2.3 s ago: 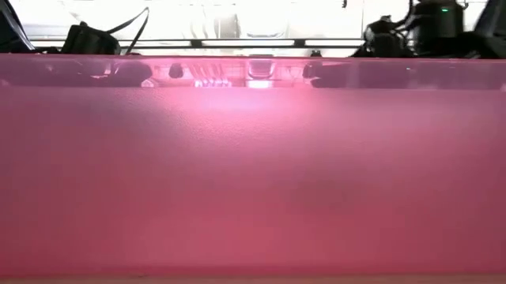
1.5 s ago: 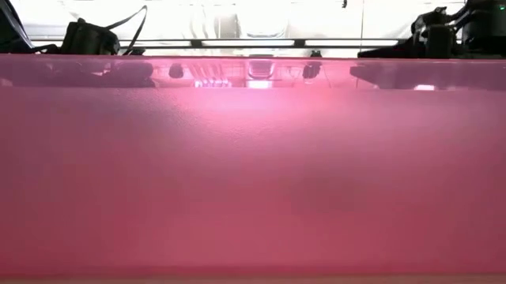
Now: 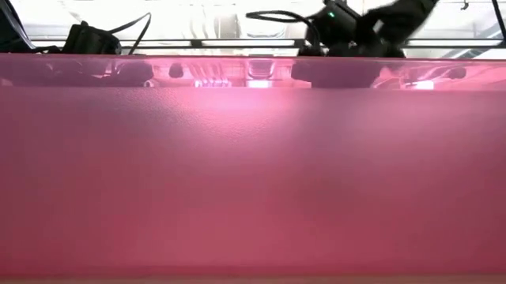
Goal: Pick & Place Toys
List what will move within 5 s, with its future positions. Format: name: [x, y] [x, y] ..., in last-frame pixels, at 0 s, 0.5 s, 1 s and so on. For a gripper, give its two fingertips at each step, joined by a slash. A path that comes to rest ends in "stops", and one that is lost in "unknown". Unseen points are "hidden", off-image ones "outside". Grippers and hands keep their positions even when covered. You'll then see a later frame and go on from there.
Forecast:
right gripper: [299, 125]/[326, 131] [303, 145]/[345, 148] [308, 170]/[351, 173] [312, 182]/[346, 185] [310, 173]/[333, 176] [296, 145]/[316, 150] [244, 91]/[261, 104] [257, 118]/[270, 128] [267, 133]/[280, 142] [273, 142]/[286, 150] [273, 146]/[294, 155]

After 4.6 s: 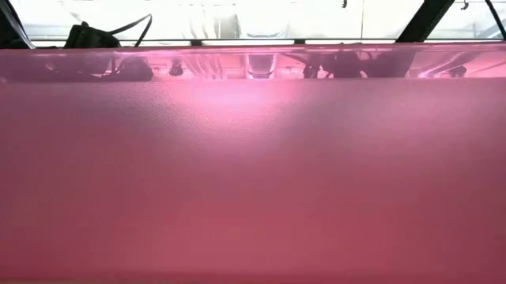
left gripper: [150, 106]/[138, 110] [150, 106]/[138, 110] [150, 106]/[138, 110] [150, 106]/[138, 110] [152, 105]/[140, 109] [181, 113]/[160, 119] [218, 130]/[183, 136] [237, 155]/[194, 159] [243, 171]/[198, 174] [242, 184]/[206, 185] [234, 181]/[210, 183]
right gripper: [273, 142]/[286, 150] [273, 147]/[296, 156] [277, 137]/[300, 148] [308, 116]/[327, 129] [345, 108]/[360, 121] [349, 109]/[363, 121] [342, 114]/[356, 126] stops

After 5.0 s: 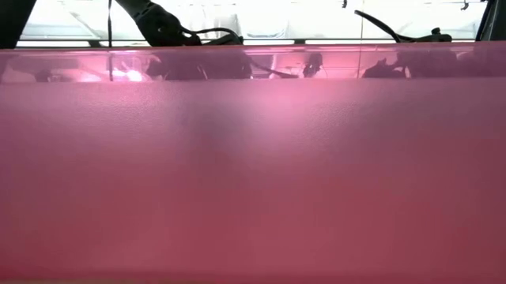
dark toy: hidden hidden [253, 90] [258, 77] [251, 103] [244, 146] [244, 205] stops
left gripper: [234, 181]/[210, 183] [234, 154]/[209, 157] [252, 103]/[229, 110] [263, 74]/[244, 83] [258, 99]/[239, 109] [255, 128]/[234, 138] [263, 140]/[239, 151] [280, 71]/[253, 93] [228, 75]/[210, 92] [179, 69]/[172, 82] [160, 69]/[167, 81]
right gripper: [342, 114]/[356, 126] [342, 114]/[356, 126] [342, 114]/[356, 126] [342, 114]/[356, 126] [343, 119]/[358, 131] [345, 123]/[359, 136] [345, 125]/[359, 137] [340, 118]/[354, 131] [335, 109]/[351, 121] [314, 116]/[338, 128] [302, 136]/[339, 144]

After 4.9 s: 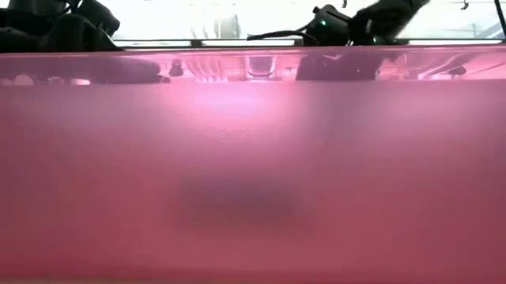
patterned toy block: hidden hidden hidden hidden hidden [280, 95] [280, 43] [336, 162] [345, 197] [346, 204] [346, 204]
left gripper: [161, 68]/[169, 81] [157, 73]/[161, 81] [155, 74]/[159, 81] [155, 75]/[158, 80] [155, 75]/[158, 80] [155, 75]/[158, 80] [155, 75]/[158, 80] [155, 75]/[158, 80] [158, 76]/[166, 88] [154, 79]/[161, 95] [149, 82]/[153, 103]
right gripper: [300, 133]/[336, 140] [307, 151]/[349, 156] [312, 173]/[354, 175] [317, 177]/[350, 179] [300, 148]/[327, 153] [278, 91]/[305, 103] [289, 41]/[315, 52] [312, 140]/[368, 148] [301, 151]/[364, 158] [284, 113]/[330, 111] [267, 63]/[287, 50]

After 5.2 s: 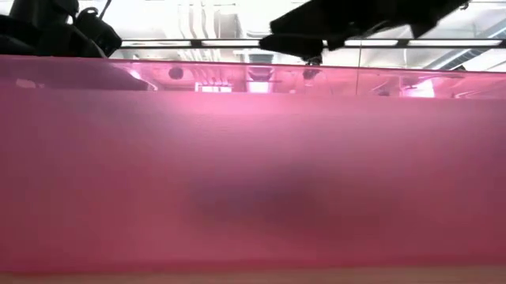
left gripper: [147, 84]/[150, 106] [122, 82]/[119, 114] [122, 75]/[93, 115] [107, 85]/[52, 121] [99, 98]/[31, 131] [93, 113]/[14, 142] [91, 122]/[8, 150] [91, 129]/[8, 156] [85, 142]/[7, 168] [61, 175]/[5, 194] [53, 173]/[8, 190]
right gripper: [259, 43]/[270, 25] [300, 60]/[318, 48] stops

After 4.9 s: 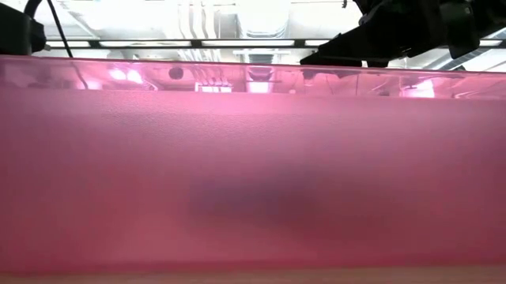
dark toy: [250, 202] [250, 202] [250, 202] [250, 202] [252, 202] [260, 201] [265, 200] stops
plain wooden block: hidden hidden hidden [79, 10] [179, 57] [165, 159] [160, 224] stops
left gripper: [51, 180]/[8, 197] [58, 143]/[10, 162] [61, 92]/[12, 107] [79, 5]/[41, 7] [195, 35]/[163, 42] [224, 85]/[177, 87] [259, 92]/[212, 82] [280, 6]/[237, 0] outside [123, 47]/[104, 73] [120, 50]/[101, 76]
right gripper: [300, 62]/[318, 49] [300, 62]/[318, 49] [300, 62]/[318, 49] [300, 62]/[318, 49] [300, 63]/[318, 49] [301, 64]/[319, 51] [301, 65]/[319, 52] [300, 60]/[319, 45] [299, 54]/[319, 36] stops

